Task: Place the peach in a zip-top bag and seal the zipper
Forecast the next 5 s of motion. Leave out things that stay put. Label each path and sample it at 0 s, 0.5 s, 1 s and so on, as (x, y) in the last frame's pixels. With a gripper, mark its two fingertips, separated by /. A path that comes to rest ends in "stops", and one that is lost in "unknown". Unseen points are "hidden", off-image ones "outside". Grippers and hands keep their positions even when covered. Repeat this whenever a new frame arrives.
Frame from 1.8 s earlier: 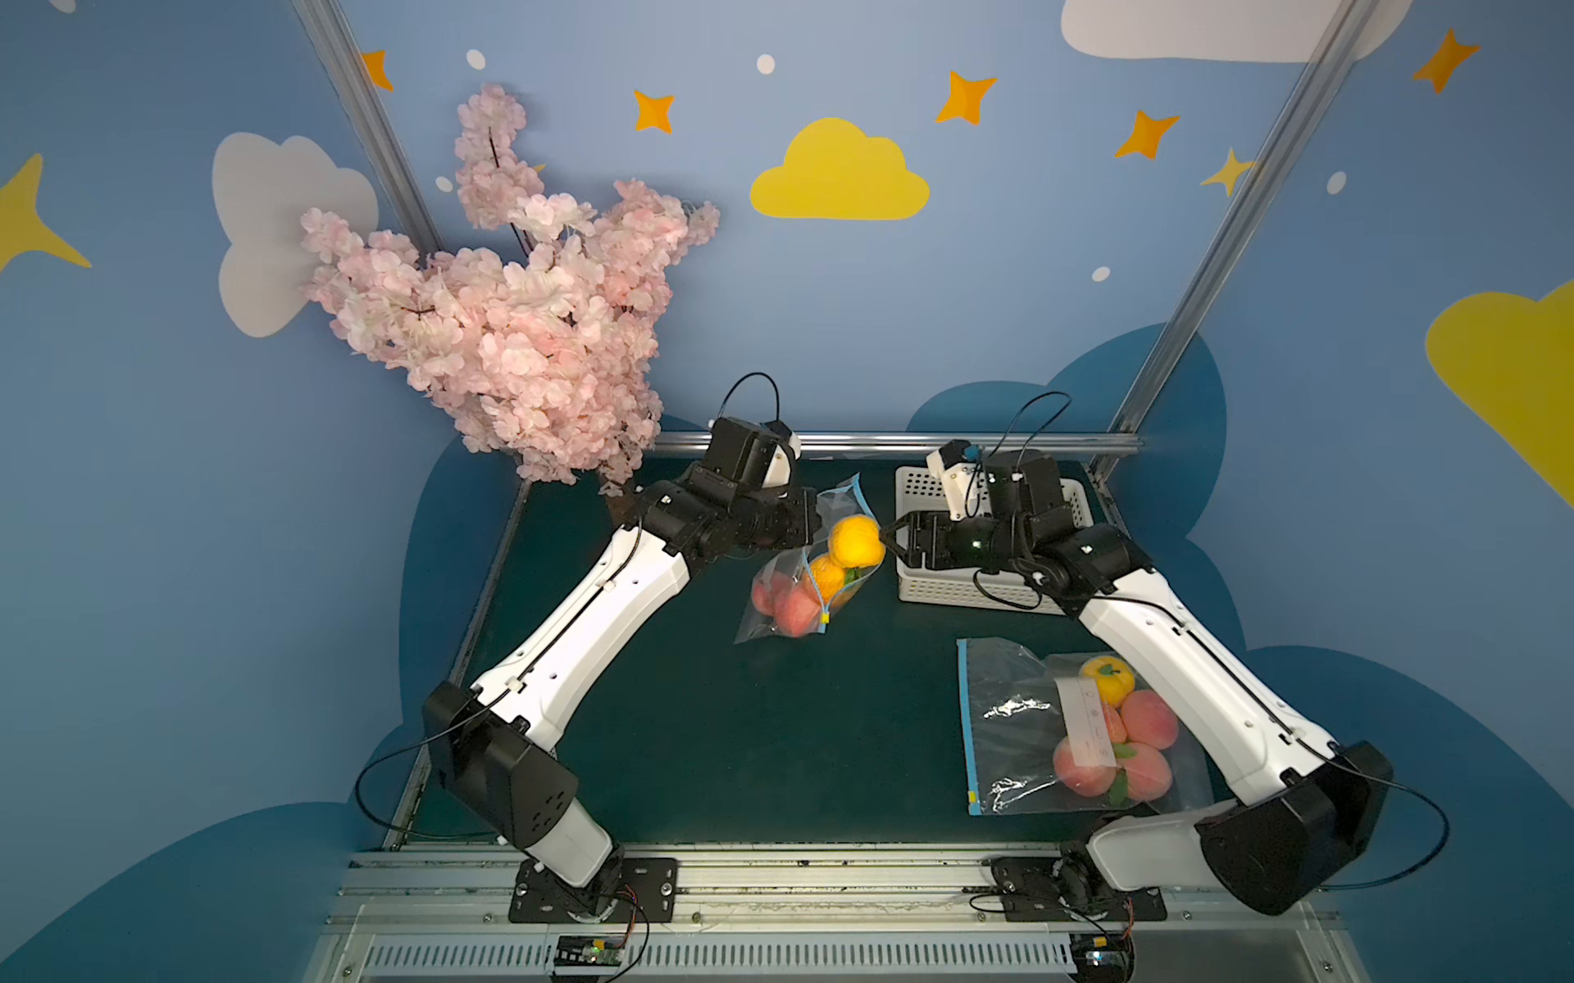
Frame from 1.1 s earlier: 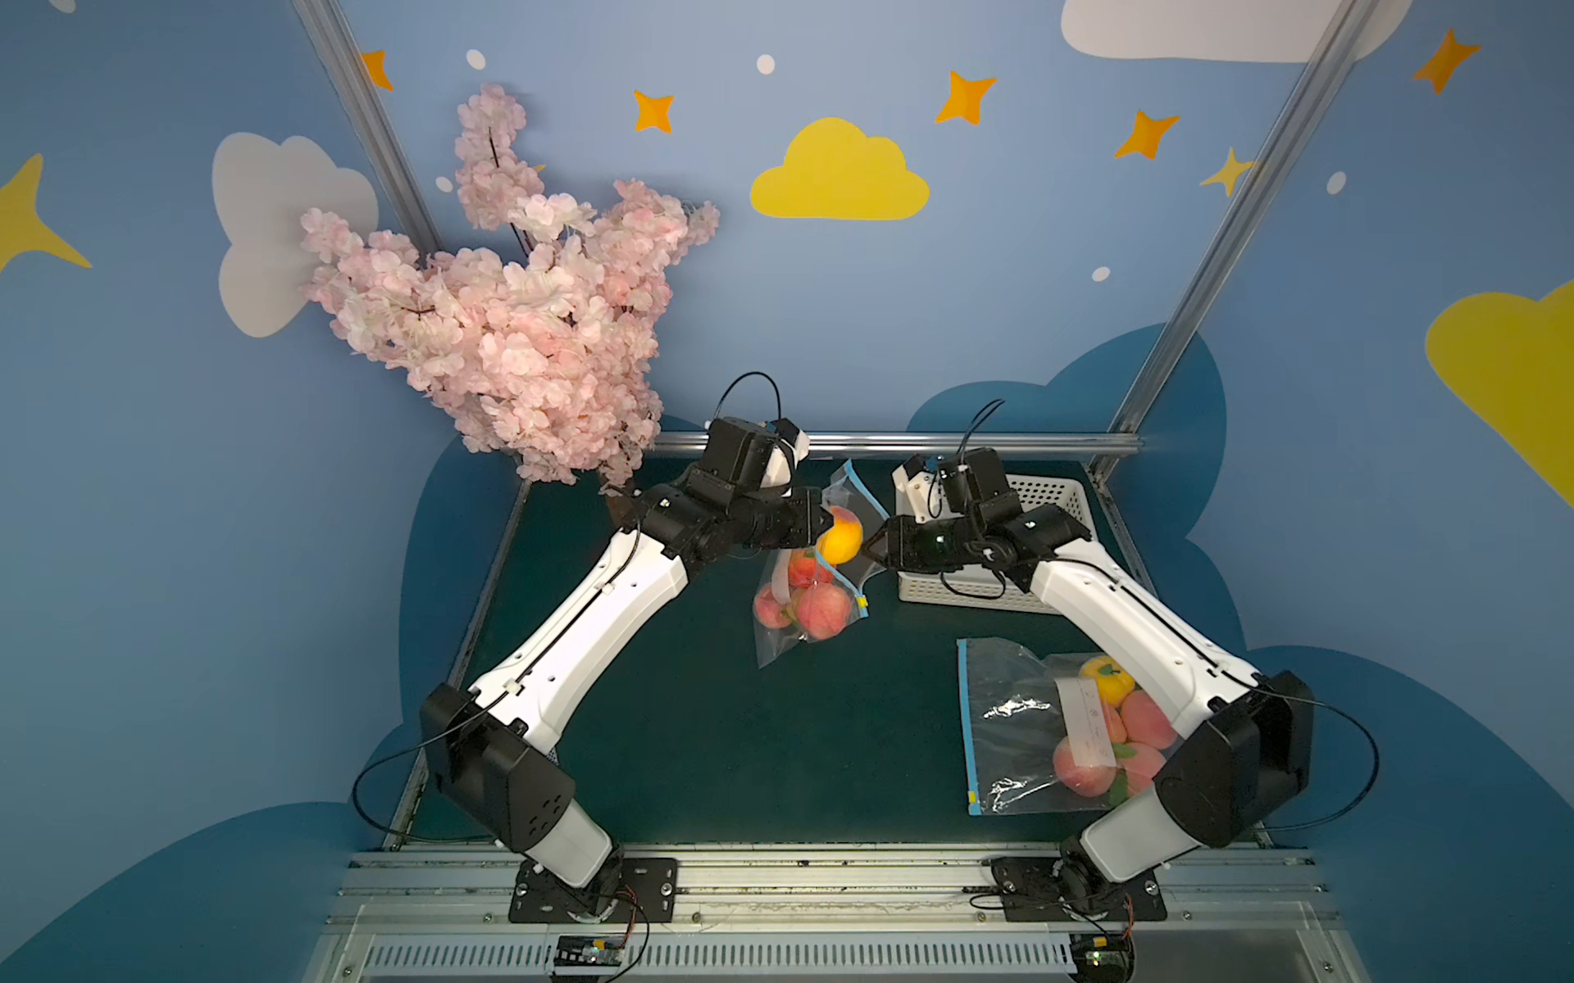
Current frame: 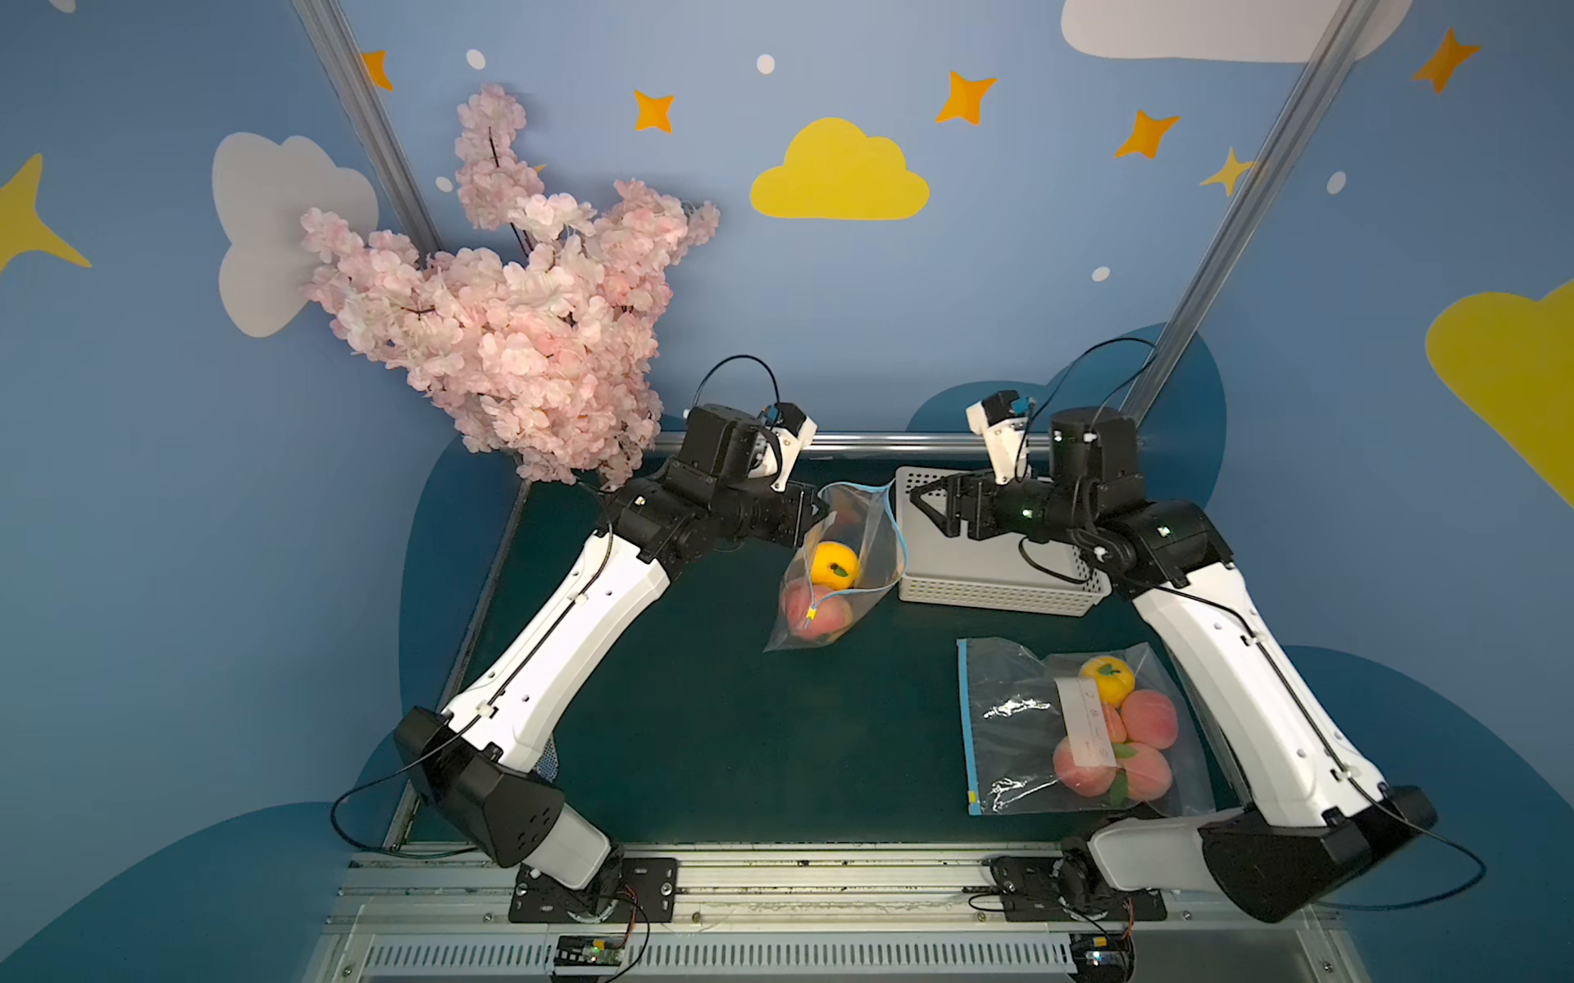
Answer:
clear zip-top bag of peaches: (836, 568) (827, 575) (819, 587) (814, 615) (820, 617) (821, 617) (821, 600) (831, 575) (834, 575) (837, 579) (812, 609)
yellow peach: (831, 565) (835, 574) (835, 586) (834, 627) (840, 628) (843, 622) (843, 605) (846, 587) (846, 587) (849, 582) (817, 609)
robot's left gripper: (824, 509)/(825, 509) (821, 525)/(821, 525) (821, 542)/(821, 543) (811, 534)/(811, 535) (819, 563)/(819, 563) (826, 563)/(827, 564) (766, 523)/(805, 556) (732, 565)/(768, 585) (761, 546)/(769, 556) (762, 545)/(763, 546) (795, 553)/(795, 554)
robot's right gripper: (913, 495)/(954, 488) (930, 552)/(957, 518) (895, 563)/(905, 517) (870, 568)/(875, 521) (875, 609)/(878, 568) (865, 597)/(866, 586) (886, 550)/(886, 549) (901, 532)/(902, 532) (903, 532)/(903, 531) (931, 511)/(932, 510) (889, 547)/(904, 513)

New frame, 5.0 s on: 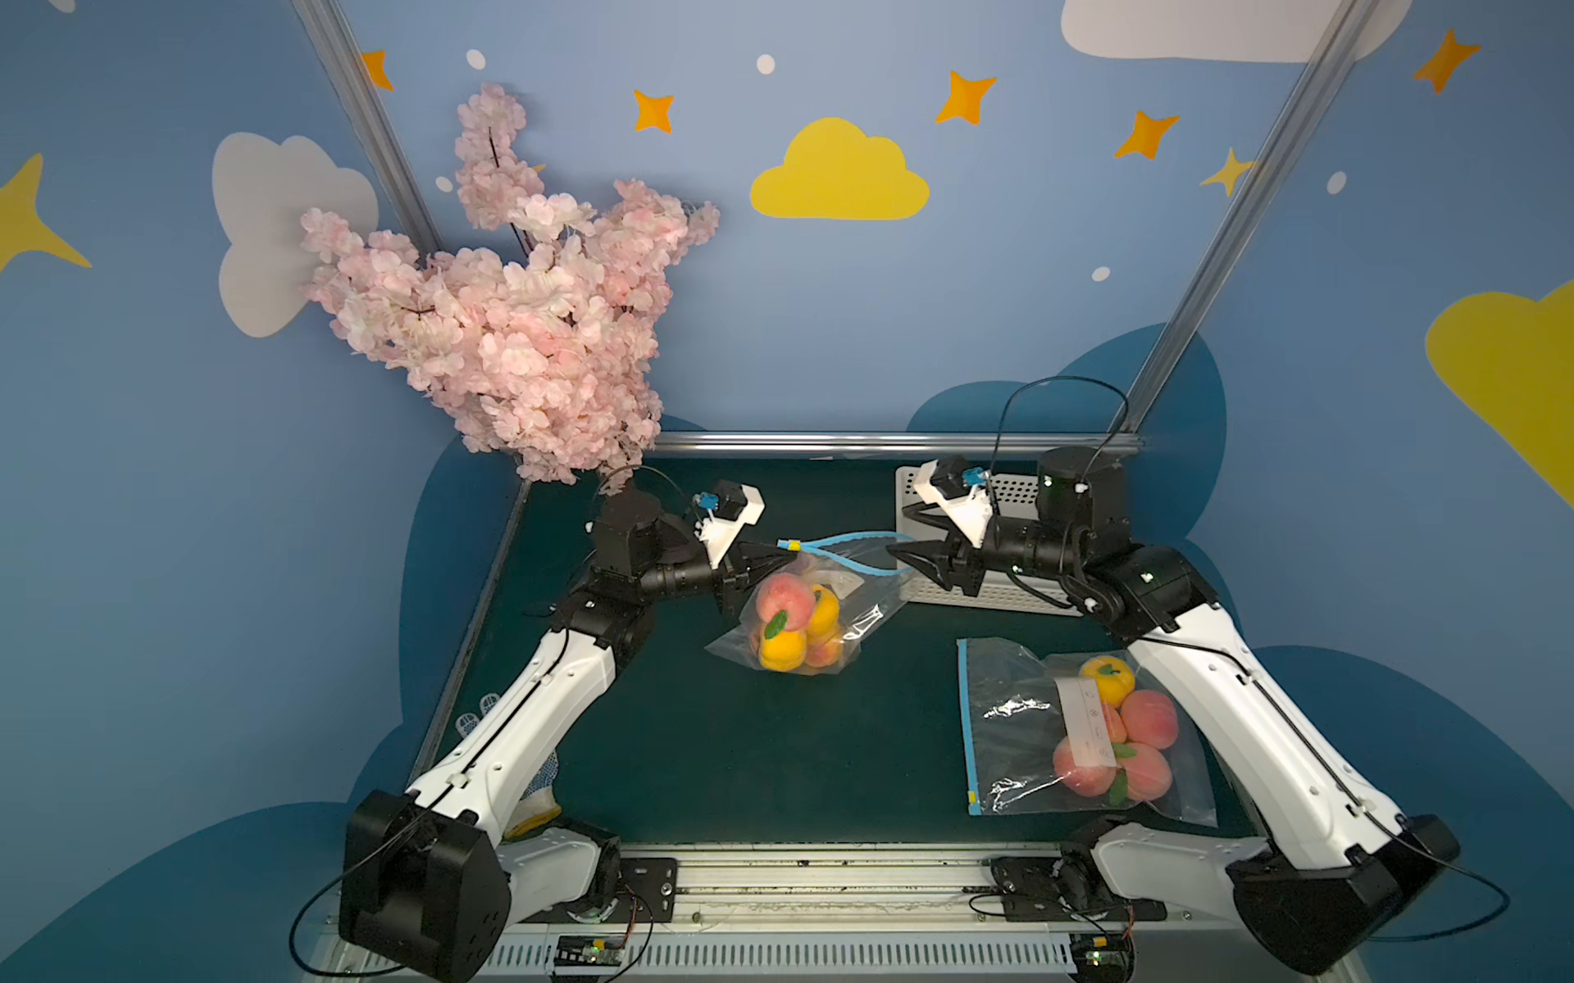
clear zip-top bag of peaches: (812, 609) (817, 617) (817, 617) (818, 615) (824, 611) (818, 600) (793, 583) (743, 556) (744, 587) (742, 643) (740, 673)
yellow peach: (817, 609) (824, 619) (824, 619) (826, 616) (833, 613) (826, 607) (800, 595) (741, 574) (724, 593) (728, 621) (730, 636)
robot's left gripper: (795, 553)/(795, 554) (804, 566)/(804, 567) (803, 567)/(804, 568) (801, 566)/(801, 567) (777, 560)/(777, 560) (746, 536)/(746, 537) (736, 529)/(736, 529) (691, 466)/(692, 466) (777, 575)/(801, 590) (691, 539)/(753, 558) (564, 605)/(628, 584)
robot's right gripper: (888, 547)/(904, 513) (807, 563)/(811, 533) (799, 565)/(799, 546) (801, 564)/(801, 561) (850, 564)/(850, 562) (911, 562)/(912, 559) (918, 563)/(923, 545) (919, 537)/(943, 502) (925, 550)/(953, 520) (967, 530)/(1021, 512) (1055, 608)/(1117, 622)

